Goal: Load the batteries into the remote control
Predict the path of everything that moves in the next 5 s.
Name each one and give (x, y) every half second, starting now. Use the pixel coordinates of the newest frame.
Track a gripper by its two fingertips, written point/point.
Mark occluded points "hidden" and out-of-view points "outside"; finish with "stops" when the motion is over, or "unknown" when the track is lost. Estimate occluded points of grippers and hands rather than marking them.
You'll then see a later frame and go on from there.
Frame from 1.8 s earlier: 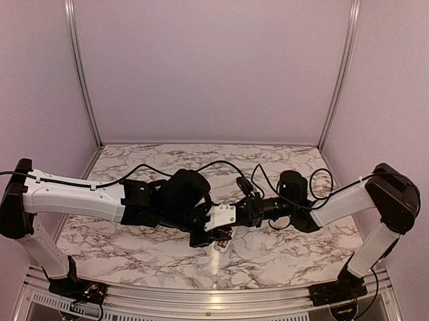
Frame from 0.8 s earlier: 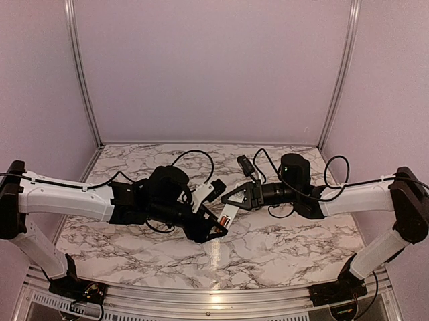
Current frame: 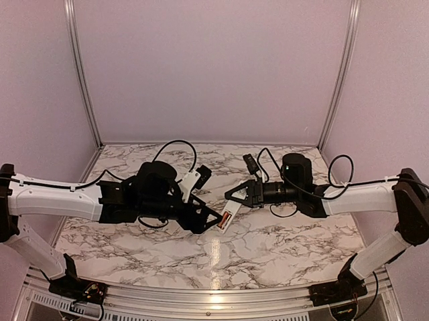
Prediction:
white remote control: (231, 209) (233, 211) (233, 211) (220, 222) (212, 236) (208, 240) stops
robot's left gripper: (205, 206)/(222, 219) (218, 206)/(238, 219) (225, 210)/(234, 217) (210, 227)/(217, 235) (203, 237)/(209, 246) (198, 232)/(209, 247) (163, 216)/(178, 225) (161, 225)/(173, 231) (163, 231)/(172, 235) (165, 231)/(176, 237) (168, 230)/(183, 239)
robot's right gripper: (226, 195)/(227, 196) (227, 197)/(228, 198) (226, 197)/(229, 199) (247, 181)/(252, 186) (261, 170)/(274, 172) (265, 164)/(278, 167) (242, 132)/(251, 142) (239, 117)/(245, 132) (239, 134)/(249, 146) (243, 141)/(252, 152) (244, 142)/(252, 153)

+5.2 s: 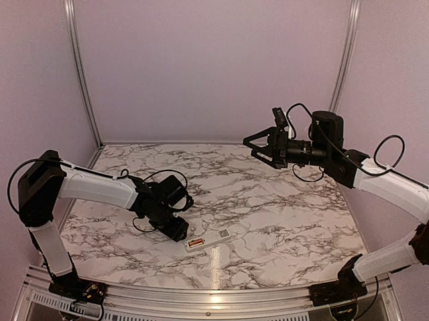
robot's left gripper: (172, 229)/(185, 238) (177, 227)/(187, 234) (161, 219)/(173, 227) (164, 219)/(176, 226) (169, 222)/(180, 229) (174, 222)/(181, 227) (174, 223)/(181, 228) (174, 223)/(181, 228) stops

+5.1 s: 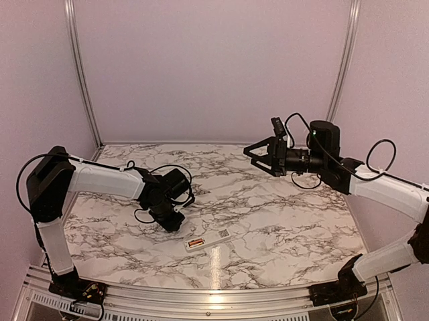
white battery cover: (180, 227) (186, 214) (203, 202) (210, 199) (211, 198) (217, 200) (220, 190) (219, 178) (218, 176) (217, 174) hidden
robot's left gripper: (172, 225)/(177, 229) (177, 213)/(182, 218) (195, 207)/(200, 212) (200, 202)/(205, 208) (201, 199)/(206, 205) (193, 187)/(207, 204) (194, 192)/(205, 199) (210, 182)/(215, 183) (220, 180)/(221, 180) (209, 170)/(209, 170) (184, 169)/(184, 169)
robot's right gripper: (245, 151)/(252, 161) (237, 171)/(245, 177) (224, 187)/(229, 192) (218, 192)/(220, 197) (215, 193)/(216, 194) (215, 193)/(215, 193) (220, 180)/(220, 180) (220, 167)/(220, 167) (218, 167)/(218, 167) (225, 161)/(227, 164) (229, 162)/(230, 167)

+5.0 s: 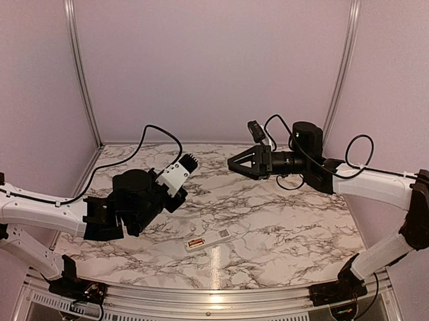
white battery cover: hidden hidden hidden (196, 188) (197, 190) (198, 188) (207, 183) (217, 192) (208, 222) hidden hidden
robot's left gripper: (184, 171)/(184, 171) (186, 179)/(186, 179) (192, 186)/(192, 186) (193, 188)/(193, 188) (193, 188)/(193, 189) (189, 185)/(193, 195) (173, 174)/(186, 197) (163, 171)/(178, 199) (185, 203)/(187, 227) (193, 217)/(191, 239) (195, 221)/(193, 242)
robot's right gripper: (229, 162)/(230, 167) (225, 169)/(225, 174) (217, 172)/(216, 178) (207, 180)/(207, 185) (201, 189)/(201, 191) (200, 190)/(200, 190) (217, 181)/(217, 181) (224, 192)/(224, 192) (216, 223)/(216, 223) (213, 229)/(213, 229) (211, 235)/(211, 235)

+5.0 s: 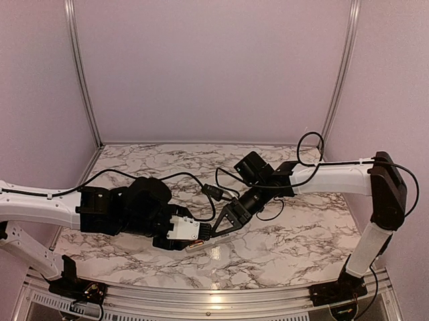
white battery cover: hidden hidden hidden (194, 231) (191, 236) (193, 240) stops
robot's left gripper: (196, 222)/(194, 241) (197, 226)/(195, 242) (197, 230)/(195, 239) (187, 227)/(190, 235) (179, 237)/(183, 243) (182, 242)/(186, 248) stops
robot's right gripper: (212, 235)/(212, 235) (212, 237)/(212, 237) (211, 237)/(212, 238) (229, 202)/(233, 205) (222, 203)/(224, 205) (210, 218)/(212, 219) (203, 230)/(204, 231) (201, 234)/(201, 235) (199, 236)/(200, 236) (200, 239)/(200, 239) (200, 239)/(200, 240)

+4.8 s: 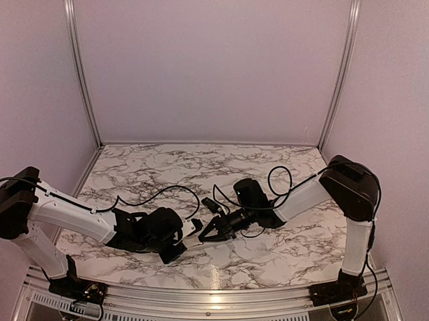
robot's left gripper: (181, 242)/(185, 249) (182, 242)/(185, 249) (182, 240)/(185, 248) (184, 242)/(187, 249) (184, 242)/(187, 250) (184, 235)/(189, 245) (169, 225)/(176, 230) (173, 235)/(181, 237) (185, 229)/(191, 231) (190, 235)/(194, 236) (192, 236)/(195, 237)

